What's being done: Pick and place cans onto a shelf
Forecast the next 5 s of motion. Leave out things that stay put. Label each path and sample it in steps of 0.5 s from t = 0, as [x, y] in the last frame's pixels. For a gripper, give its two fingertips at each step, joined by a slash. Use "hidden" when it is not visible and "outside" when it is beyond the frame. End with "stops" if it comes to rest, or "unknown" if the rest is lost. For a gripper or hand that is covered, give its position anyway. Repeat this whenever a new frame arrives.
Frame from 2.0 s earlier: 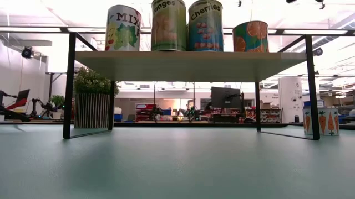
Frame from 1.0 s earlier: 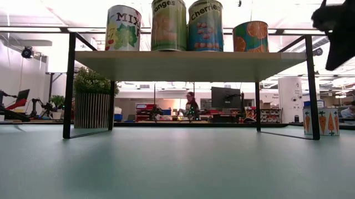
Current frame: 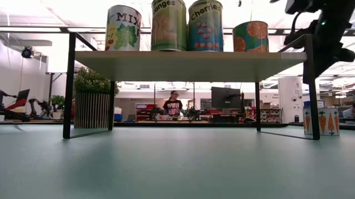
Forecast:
small white can with carrot pictures: [321, 122] [321, 122] [321, 122] [321, 122] [321, 121] [319, 121] [319, 122] [317, 122] [317, 122] [323, 121] [319, 107]
right gripper: [304, 83]/[309, 84] [306, 90]/[312, 91] [308, 97]/[316, 98] [306, 103]/[322, 107] [305, 108]/[324, 110] [304, 110]/[323, 111] [308, 112]/[322, 113] [296, 101]/[315, 106] [300, 107]/[322, 111] [306, 117]/[330, 116] [304, 104]/[326, 104]

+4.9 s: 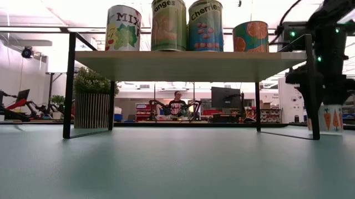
small white can with carrot pictures: [325, 118] [296, 64] [272, 27] [254, 25] [246, 37] [241, 47] [242, 53] [242, 54] [241, 54] [240, 54] [238, 53]
right gripper: [308, 116]/[331, 114] [287, 57]/[307, 61] [260, 24]/[279, 28] [241, 26]/[261, 28] [235, 38]/[253, 38] [231, 45]/[250, 45] [236, 43]/[255, 43] [246, 41]/[259, 42] [249, 50]/[258, 50] [247, 50]/[256, 50] [246, 50]/[253, 50]

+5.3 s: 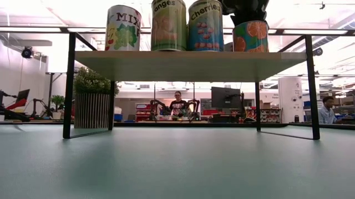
right gripper: [245, 50]/[251, 50] [242, 47]/[248, 47] [248, 41]/[254, 41] [260, 38]/[266, 38] [262, 38]/[267, 38] [260, 21]/[264, 22] [259, 11]/[262, 12] outside outside outside outside

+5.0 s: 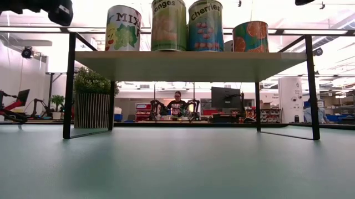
right gripper: outside outside outside outside [305, 19]/[307, 20] [294, 36]/[296, 38] stops
left gripper: outside outside [79, 15]/[77, 18] [85, 35]/[83, 37] stops

